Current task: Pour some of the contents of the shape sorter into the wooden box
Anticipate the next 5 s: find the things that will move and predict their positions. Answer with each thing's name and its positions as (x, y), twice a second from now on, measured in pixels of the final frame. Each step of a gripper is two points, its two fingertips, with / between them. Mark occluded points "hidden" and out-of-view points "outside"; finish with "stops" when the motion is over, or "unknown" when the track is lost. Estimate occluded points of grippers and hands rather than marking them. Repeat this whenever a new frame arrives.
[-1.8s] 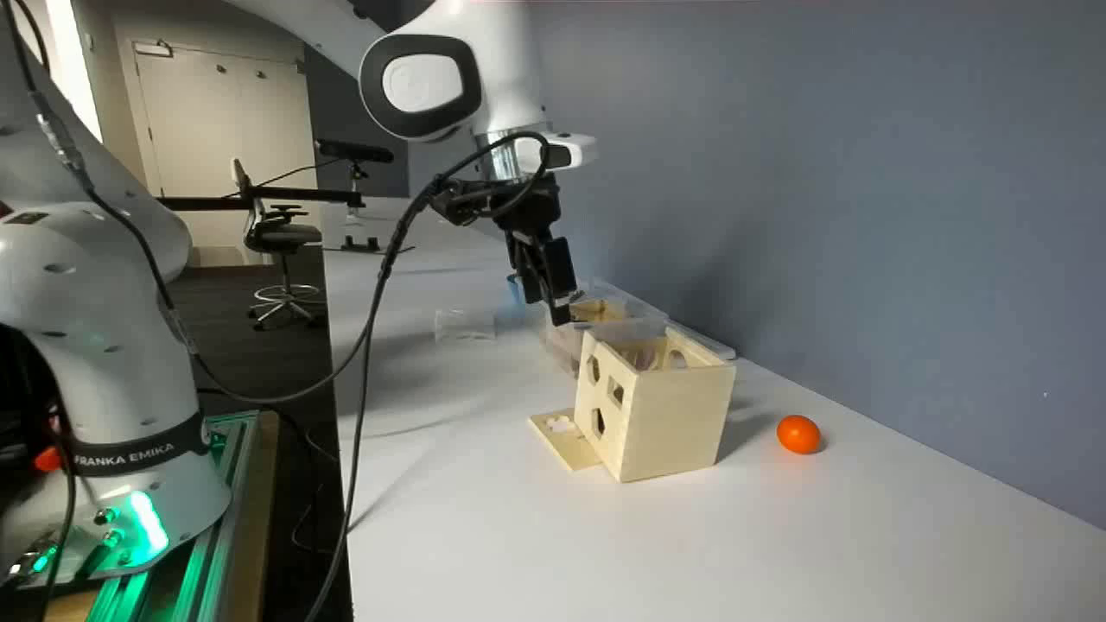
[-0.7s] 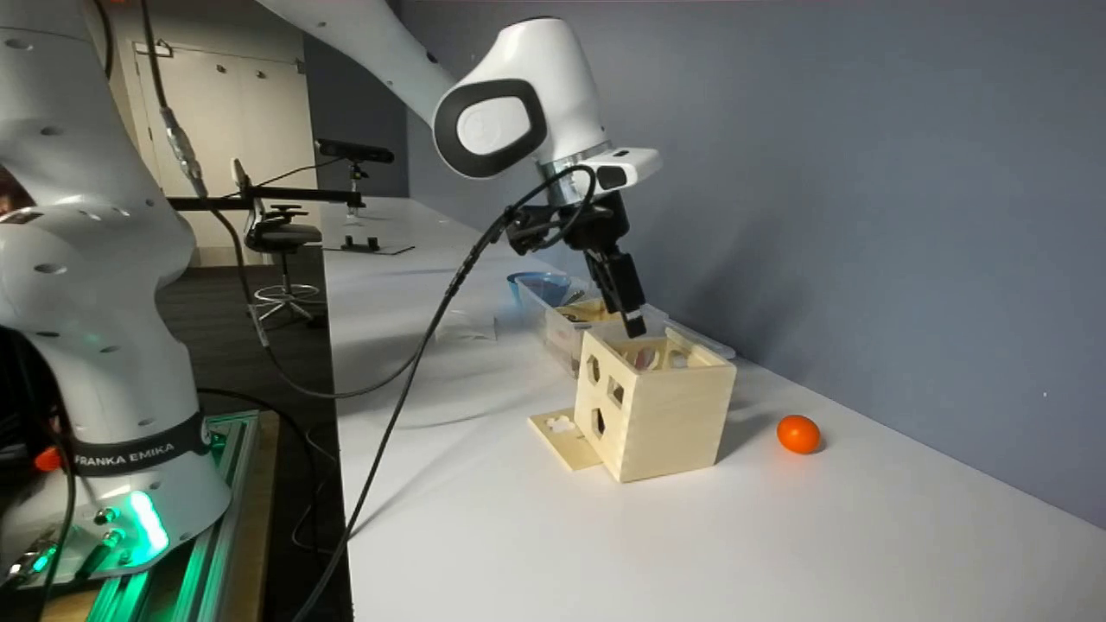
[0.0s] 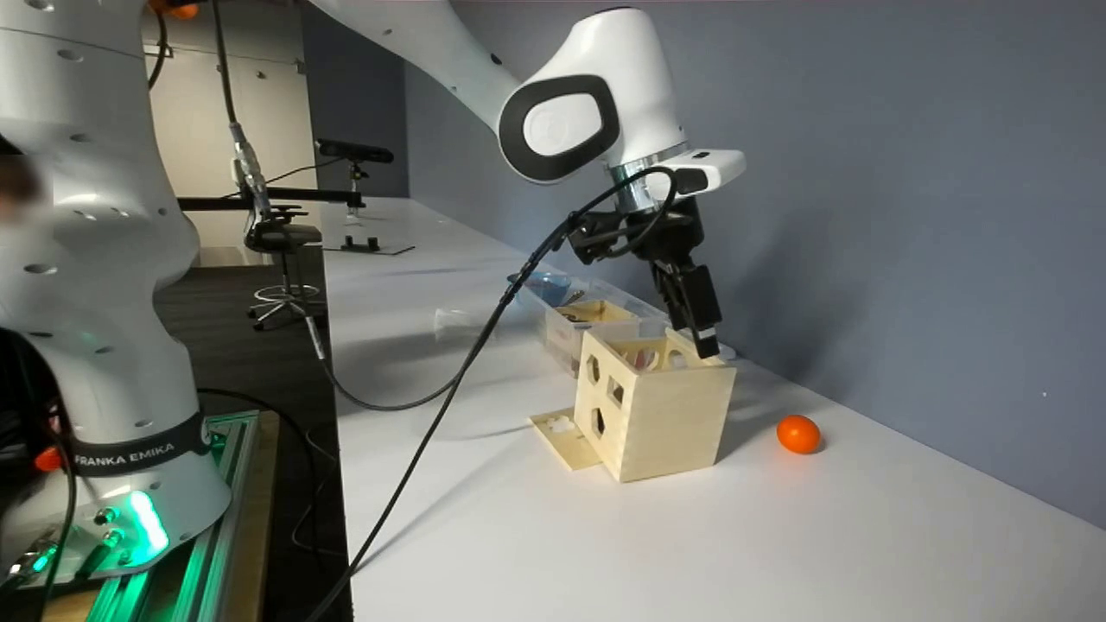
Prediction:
wooden shape sorter cube: (653, 404) (653, 404) (653, 404) (656, 406) (679, 358) (707, 297) (721, 239) (734, 224) (706, 161) (649, 111) (625, 112)
gripper: (709, 353)/(683, 328) (715, 376)/(676, 347) (701, 410)/(667, 380) (698, 402)/(685, 387) (677, 385)/(675, 380) (713, 295)/(711, 290) (724, 226)/(723, 221) (730, 228)/(728, 223) (734, 147)/(730, 143) (654, 107)/(650, 103) (626, 118)/(623, 114)

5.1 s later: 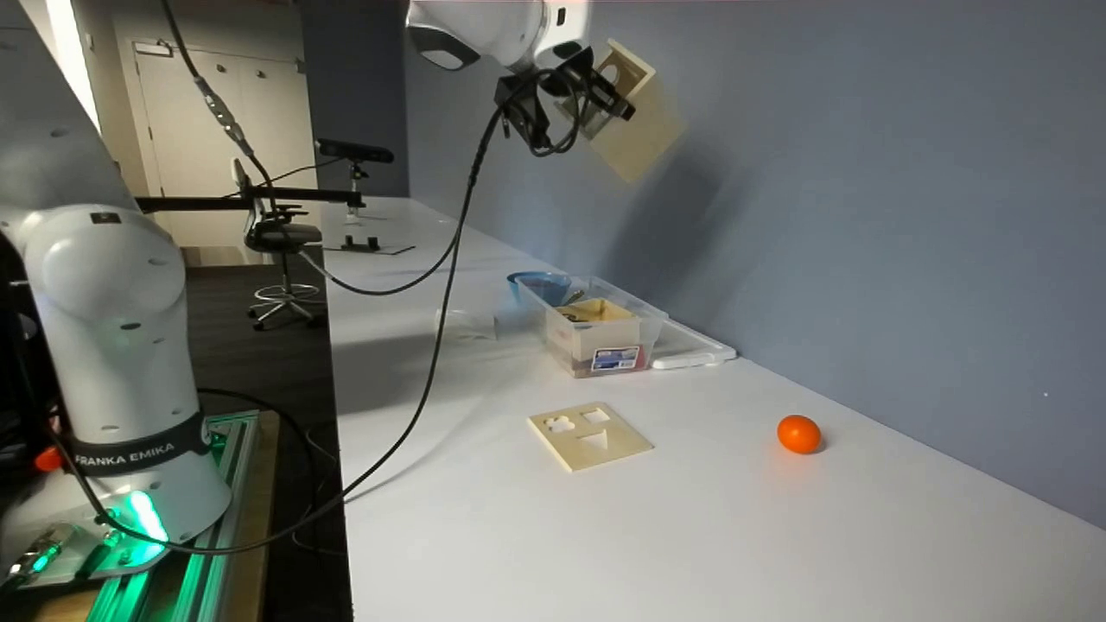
wooden shape sorter cube: (624, 112) (643, 107) (648, 90) (642, 63) (608, 97) (580, 166) (591, 172) (613, 164) (624, 145) (620, 120) (603, 130)
gripper: (629, 115)/(625, 112) (647, 106)/(643, 103) (645, 101)/(641, 98) (647, 30)/(643, 30) (616, 46)/(611, 49) (581, 147)/(576, 150) (597, 129)/(592, 133) (604, 145)/(600, 149) (614, 95)/(611, 101) (602, 80)/(599, 86) (586, 81)/(583, 87)

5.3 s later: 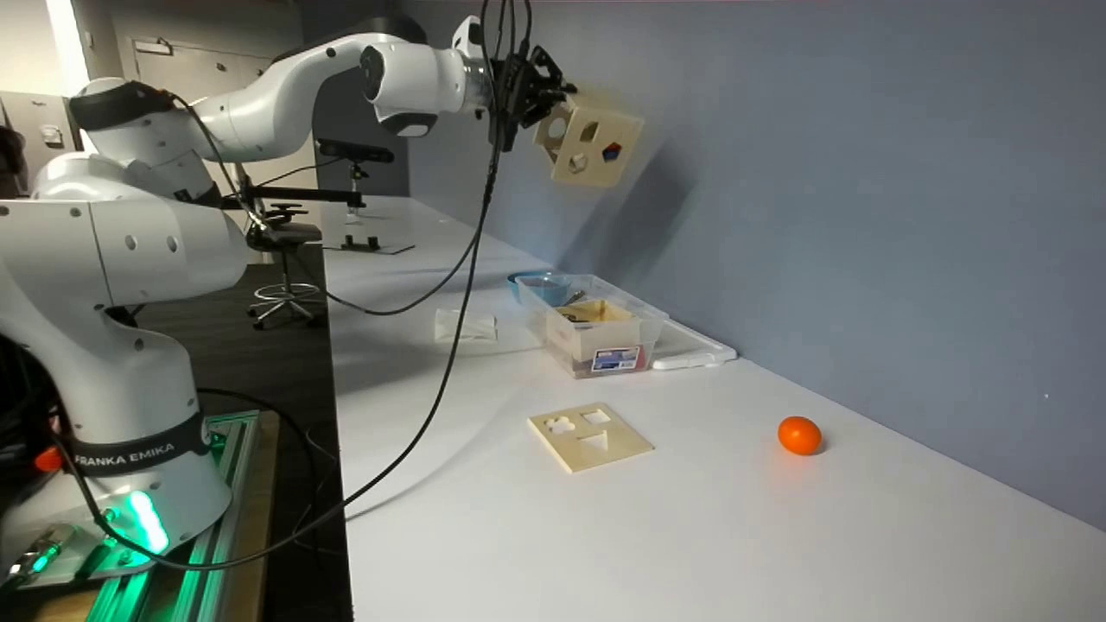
wooden shape sorter cube: (589, 138) (583, 153) (577, 161) (574, 155) (579, 171) (596, 204) (610, 232) (598, 222) (588, 215) (589, 233) (594, 243)
gripper: (571, 94)/(569, 100) (564, 125)/(562, 131) (557, 116)/(556, 123) (552, 117)/(551, 124) (554, 127)/(553, 134) (578, 175)/(576, 181) (587, 193)/(586, 199) (570, 171)/(569, 177) (557, 176)/(557, 182) (561, 195)/(561, 201) (564, 213)/(564, 218)

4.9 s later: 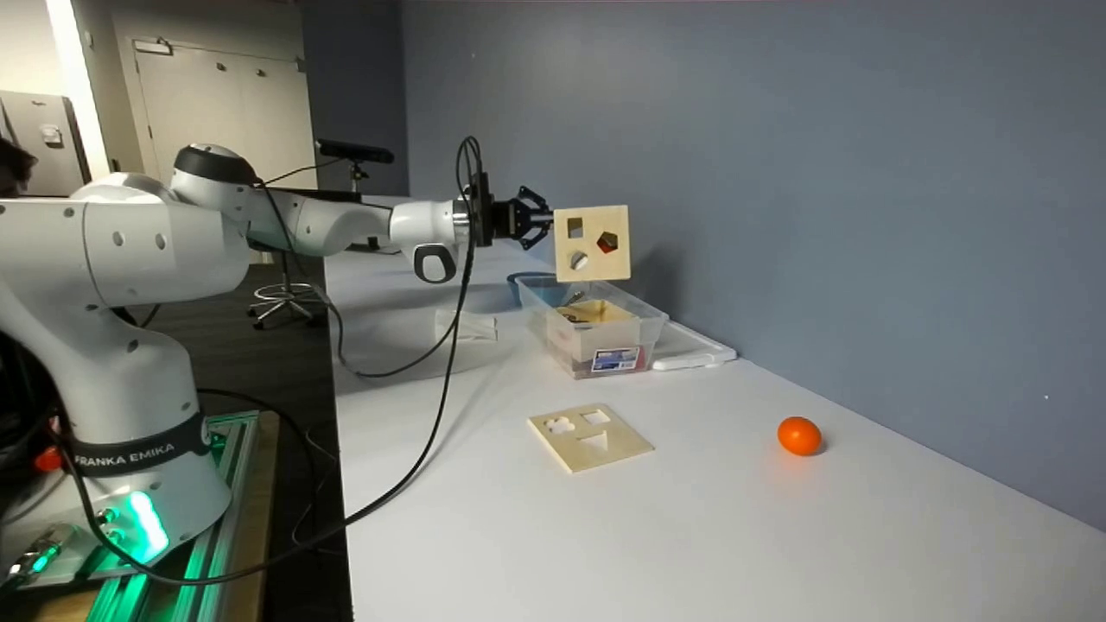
wooden shape sorter cube: (593, 244) (606, 242) (616, 239) (617, 236) (621, 219) (639, 219) (662, 245) (673, 280) (684, 301) (709, 347) (678, 361)
gripper: (563, 213)/(563, 219) (573, 215)/(574, 221) (583, 214)/(585, 220) (583, 210)/(585, 216) (585, 188)/(587, 194) (604, 179)/(606, 186) (638, 190)/(637, 198) (661, 220)/(658, 228) (667, 230)/(663, 237) (720, 268)/(715, 277) (696, 288)/(690, 295)

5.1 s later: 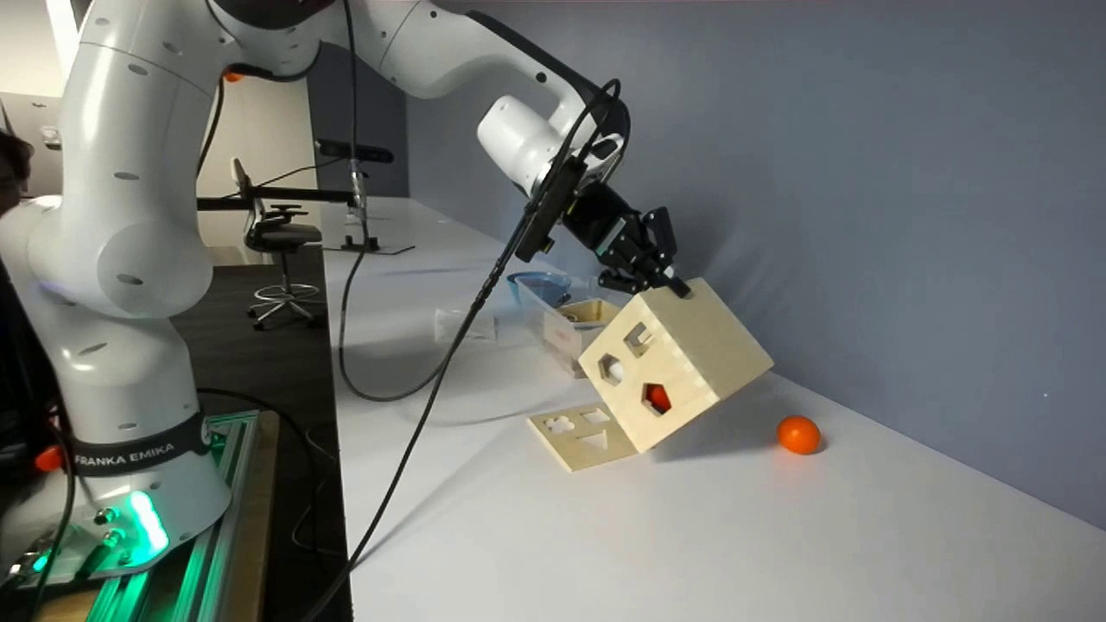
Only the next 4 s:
wooden shape sorter cube: (674, 363) (643, 368) (642, 368) (635, 370) (590, 369) (545, 368) (516, 369) (510, 370) (504, 371)
gripper: (686, 292)/(680, 299) (655, 307)/(649, 312) (655, 308)/(649, 312) (642, 315)/(638, 319) (607, 287)/(604, 290) (551, 310)/(549, 311) (524, 328)/(521, 328) (524, 328)/(522, 328) (513, 331)/(511, 330)

